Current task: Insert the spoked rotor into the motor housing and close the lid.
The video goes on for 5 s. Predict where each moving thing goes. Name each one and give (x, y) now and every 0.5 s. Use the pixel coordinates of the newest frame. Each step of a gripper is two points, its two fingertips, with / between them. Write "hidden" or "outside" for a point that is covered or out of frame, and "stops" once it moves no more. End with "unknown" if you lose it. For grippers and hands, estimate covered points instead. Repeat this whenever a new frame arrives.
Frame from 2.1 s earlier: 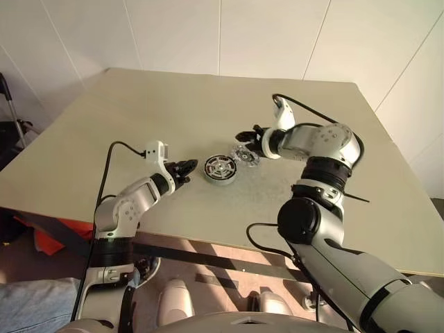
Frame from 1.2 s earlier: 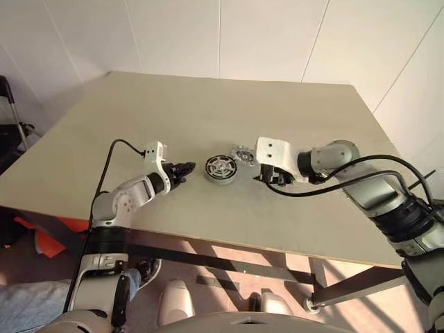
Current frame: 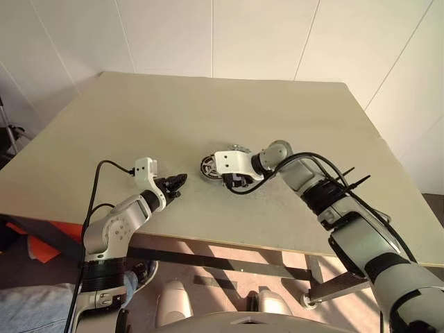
round motor housing with spoked rotor: (216, 169) (221, 165) (231, 164) (229, 165) (230, 165) (228, 165) (227, 165) (225, 165) (226, 163) stops
round silver lid: (239, 155) (246, 157) (260, 160) (260, 164) (262, 165) (259, 164) (257, 163) (255, 162) (249, 155) (228, 150) (222, 151)
left gripper: (187, 175)/(186, 179) (187, 175)/(186, 178) (186, 175)/(185, 178) (195, 167)/(194, 171) (220, 156)/(218, 160) (234, 157)/(232, 161) (232, 159)/(229, 163) (229, 160)/(227, 164) (224, 162)/(221, 166) (215, 162)/(213, 166) (188, 158)/(186, 162)
right gripper: (225, 182)/(230, 166) (225, 178)/(230, 163) (229, 176)/(234, 162) (235, 166)/(242, 163) (264, 159)/(271, 171) (270, 169)/(280, 183) (258, 160)/(266, 176) (245, 151)/(252, 170) (228, 138)/(238, 160) (210, 128)/(223, 153) (209, 146)/(215, 161)

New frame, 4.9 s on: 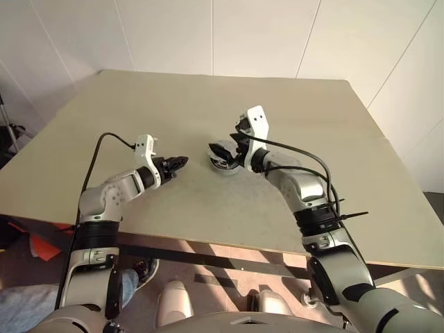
round silver lid: (223, 151) (221, 151) (222, 152) (224, 152) (228, 152) (229, 155) stops
right gripper: (209, 144)/(216, 162) (208, 151)/(213, 161) (208, 153)/(214, 161) (213, 153)/(215, 161) (218, 153)/(218, 161) (220, 155)/(222, 162) (221, 156)/(225, 162) stops

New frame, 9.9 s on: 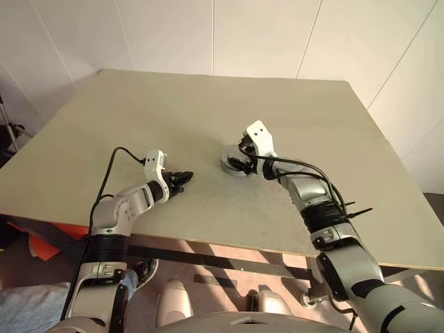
left gripper: (194, 173)/(192, 176) (194, 173)/(192, 176) (194, 173)/(193, 177) (194, 173)/(193, 177) (194, 174)/(193, 177) (194, 175)/(193, 177) (201, 160)/(201, 163) (218, 149)/(219, 152) (228, 153)/(228, 156) stops

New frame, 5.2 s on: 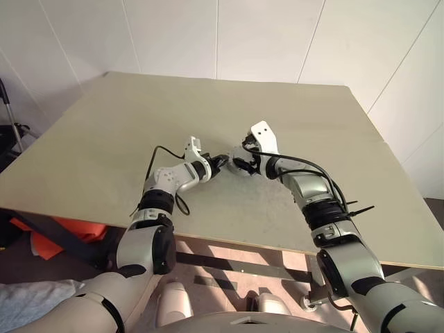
round motor housing with spoked rotor: (242, 162) (242, 163) (241, 163) (238, 164) (236, 165) (233, 166) (229, 169) (219, 174) (212, 175) (214, 174) (217, 172)
round silver lid: (242, 159) (241, 159) (240, 160) (238, 160) (235, 161) (233, 162) (229, 165) (218, 170) (212, 171) (213, 169) (216, 168)
left gripper: (228, 155)/(228, 159) (230, 153)/(230, 157) (233, 149)/(233, 153) (222, 141)/(223, 144) (206, 129)/(206, 132) (177, 110)/(179, 112) (177, 113)/(177, 115) (179, 114)/(180, 118) (185, 123)/(186, 126) (180, 149)/(180, 152) (173, 148)/(173, 151)
right gripper: (233, 160)/(237, 166) (233, 160)/(236, 166) (232, 161)/(235, 166) (229, 162)/(234, 167) (226, 163)/(231, 169) (224, 164)/(229, 170) (220, 168)/(225, 173) (211, 173)/(216, 178) (204, 175)/(209, 180) (206, 174)/(210, 179) (208, 172)/(213, 177)

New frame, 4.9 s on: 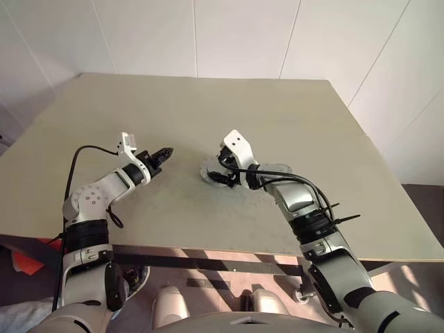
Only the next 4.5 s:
round motor housing with spoked rotor: (216, 173) (220, 170) (222, 170) (223, 170) (225, 170) stops
round silver lid: (215, 169) (219, 166) (221, 166) (223, 166) (225, 166) stops
left gripper: (173, 148)/(173, 151) (176, 150)/(176, 153) (178, 152)/(178, 155) (178, 154)/(178, 157) (179, 155)/(179, 158) (180, 155)/(180, 159) (182, 157)/(182, 159) (182, 157)/(182, 160) (182, 157)/(182, 160) (213, 146)/(213, 150)
right gripper: (207, 173)/(212, 178) (210, 168)/(214, 174) (212, 169)/(217, 174) (214, 170)/(219, 175) (216, 169)/(221, 174) stops

